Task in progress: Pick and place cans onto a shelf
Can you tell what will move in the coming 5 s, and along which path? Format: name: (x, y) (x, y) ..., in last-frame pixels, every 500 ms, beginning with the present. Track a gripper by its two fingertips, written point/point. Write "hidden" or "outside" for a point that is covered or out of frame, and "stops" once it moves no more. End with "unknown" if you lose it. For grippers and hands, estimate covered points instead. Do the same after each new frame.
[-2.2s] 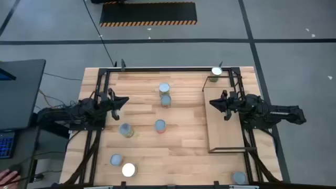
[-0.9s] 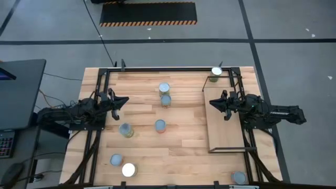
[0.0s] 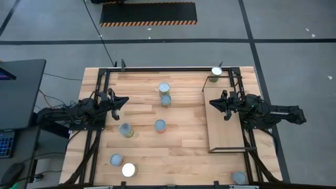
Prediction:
green-labelled can: (215, 75) (215, 75) (215, 75) (215, 75) (215, 75) (215, 75) (215, 75) (216, 75) (215, 75) (213, 69) (215, 68)
robot's right gripper: (209, 102)/(209, 101) (209, 102)/(209, 101) (213, 96)/(213, 94) (212, 87)/(212, 85) (196, 64)/(202, 60) (202, 50)/(215, 48) (208, 62)/(220, 62) (212, 70)/(224, 71) (210, 73)/(220, 74) (208, 64)/(217, 66) (216, 69)/(227, 69)

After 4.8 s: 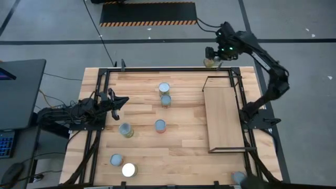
green-labelled can: (211, 60) (223, 79) (232, 94) (232, 93) stops
robot's right gripper: (209, 59)/(219, 60) (226, 78)/(237, 78) (226, 93)/(237, 92) (228, 92)/(239, 91) (226, 91)/(237, 92) (224, 92)/(237, 93) (228, 87)/(242, 87) (201, 84)/(212, 83) (169, 93)/(178, 89) (159, 92)/(168, 84) (159, 88)/(169, 80)

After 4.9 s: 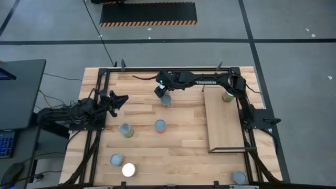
green-labelled can: (164, 90) (164, 90) (164, 90) (164, 90) (167, 88) (186, 87) (206, 92) (216, 96) stops
robot's right gripper: (159, 89)/(168, 81) (159, 89)/(169, 82) (160, 87)/(170, 82) (157, 90)/(167, 85) (159, 90)/(168, 85) (186, 84)/(198, 82) (209, 91)/(221, 91) (211, 93)/(222, 94) (209, 90)/(220, 91) (210, 90)/(222, 91) (205, 81)/(218, 79)

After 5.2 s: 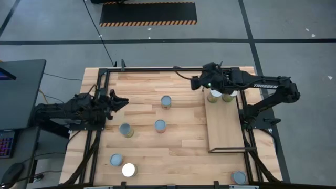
green-labelled can: (126, 130) (126, 130) (126, 130) (127, 131) (152, 132) (156, 133) (156, 133) (155, 132) (155, 133) (159, 130) (185, 119)
robot's left gripper: (129, 101)/(129, 103) (129, 126)/(129, 126) (111, 135)/(111, 135) (120, 129)/(120, 131) (146, 132)/(146, 135) (135, 127)/(136, 130) (126, 121)/(127, 124) (127, 119)/(128, 122) (127, 118)/(128, 121) (127, 118)/(128, 121) (136, 106)/(137, 109)
robot's right gripper: (192, 76)/(203, 72) (172, 100)/(178, 89) (178, 128)/(180, 114) (178, 129)/(181, 114) (173, 130)/(175, 115) (161, 143)/(159, 127) (155, 140)/(154, 126) (154, 137)/(153, 123) (153, 140)/(153, 126) (154, 137)/(154, 126) (184, 121)/(184, 109)

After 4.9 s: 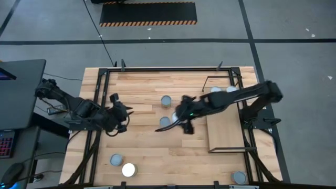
green-labelled can: (178, 119) (212, 122) (219, 134) (219, 135) stops
robot's left gripper: (133, 108)/(134, 111) (142, 96)/(144, 98) (142, 95)/(144, 97) (145, 98)/(146, 99) (145, 98)/(146, 100) (145, 100)/(147, 102) (150, 103)/(151, 105) (151, 116)/(151, 117) (126, 143)/(126, 145) (117, 160)/(115, 170) (125, 166)/(122, 177)
robot's right gripper: (178, 124)/(177, 112) (211, 128)/(209, 116) (220, 139)/(215, 128) (219, 141)/(214, 130) (219, 139)/(215, 128) (221, 143)/(216, 131) (220, 142)/(214, 129) (209, 129)/(206, 115) (191, 131)/(189, 116) (181, 128)/(182, 114) (181, 126)/(181, 112)

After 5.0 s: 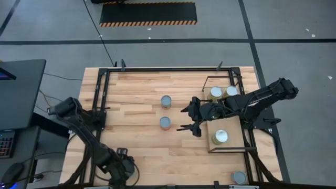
green-labelled can: (130, 170) (145, 159) (159, 147) (174, 135) (175, 136) (175, 136) (176, 134) (182, 126) (212, 120) (236, 125) (239, 130)
robot's left gripper: (125, 166)/(122, 177) (153, 148)/(153, 158) (166, 130)/(167, 140) (149, 118)/(151, 129) (148, 115)/(149, 126) (149, 110)/(149, 121) (153, 113)/(154, 124) (153, 114)/(154, 125) (157, 111)/(160, 122) (169, 101)/(175, 109) (169, 99)/(175, 107)
robot's right gripper: (181, 126)/(181, 112) (182, 129)/(181, 115) (185, 134)/(184, 119) (177, 139)/(179, 125) (175, 141)/(178, 126) (171, 141)/(176, 128) (173, 139)/(178, 127) (176, 134)/(178, 123) (213, 123)/(211, 111) (244, 126)/(238, 115) (240, 135)/(235, 123)

